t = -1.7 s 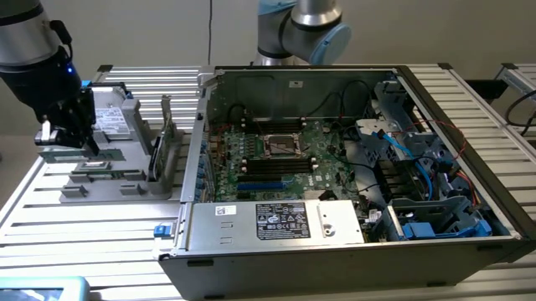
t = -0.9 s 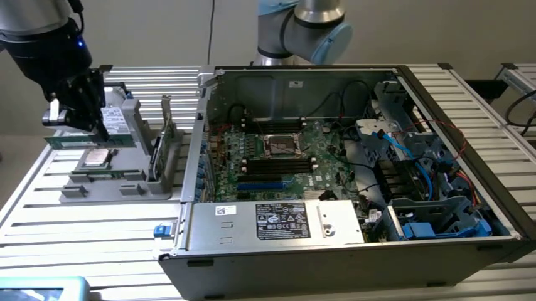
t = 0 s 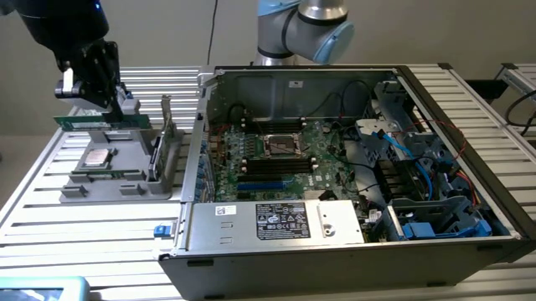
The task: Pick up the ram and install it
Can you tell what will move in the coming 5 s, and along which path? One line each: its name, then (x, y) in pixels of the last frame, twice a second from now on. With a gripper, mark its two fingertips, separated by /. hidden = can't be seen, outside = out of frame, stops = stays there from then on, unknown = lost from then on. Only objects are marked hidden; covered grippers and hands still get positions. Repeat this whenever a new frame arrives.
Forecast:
green RAM stick: (103, 123) (112, 116) (121, 108) (138, 106) (156, 105) (171, 105) (187, 105) (202, 105) (220, 106) (239, 107) (253, 109)
gripper: (115, 122)/(114, 123) (123, 112)/(123, 113) (135, 106)/(135, 107) (150, 102)/(150, 103) (167, 102)/(167, 103) (184, 101)/(183, 102) (200, 101)/(200, 102) (217, 102)/(217, 103) (233, 103)/(233, 104) (250, 105)/(250, 106) (267, 107)/(267, 108)

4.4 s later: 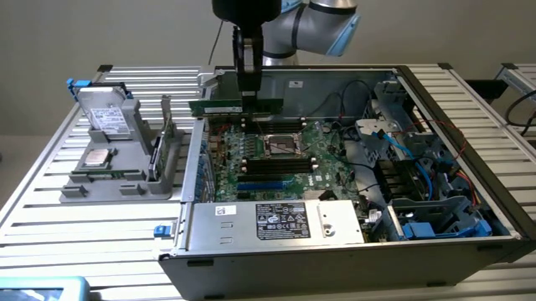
green RAM stick: (236, 107) (251, 109) (261, 110) (270, 110) (272, 108) (275, 106) (278, 107) (280, 108) (281, 108) stops
gripper: (247, 105)/(247, 106) (263, 107)/(263, 108) (276, 108)/(276, 109) (282, 108)/(282, 109) (286, 107)/(286, 108) (288, 104)/(288, 105) (289, 104)/(289, 105) (291, 105)/(291, 106) (293, 105)/(293, 106) (293, 107)/(293, 108) (293, 110)/(293, 111)

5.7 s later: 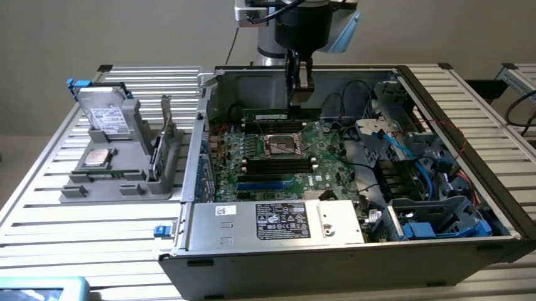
green RAM stick: (282, 115) (282, 117) (282, 119) (282, 122) (282, 125) (282, 128) (282, 130) (281, 133) (281, 136) (281, 139) (281, 141)
gripper: (293, 113)/(293, 114) (293, 115)/(293, 116) (293, 117)/(293, 118) (293, 120)/(293, 121) (293, 122)/(293, 123) (292, 125)/(293, 126) (292, 128)/(292, 129) (291, 131)/(291, 132) (290, 134)/(290, 135) (290, 137)/(290, 138) (290, 139)/(290, 140)

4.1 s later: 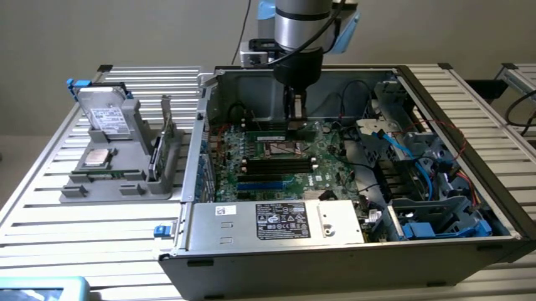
green RAM stick: (281, 136) (281, 139) (281, 141) (281, 142) (281, 143) (281, 145) (281, 147) (281, 150) (281, 153) (281, 156) (280, 158)
gripper: (290, 135)/(290, 136) (290, 138)/(290, 139) (290, 140)/(290, 141) (290, 140)/(290, 141) (290, 142)/(290, 142) (290, 143)/(290, 144) (290, 145)/(290, 146) (290, 148)/(290, 148) (290, 151)/(290, 151) (290, 154)/(290, 155) (289, 156)/(289, 157)

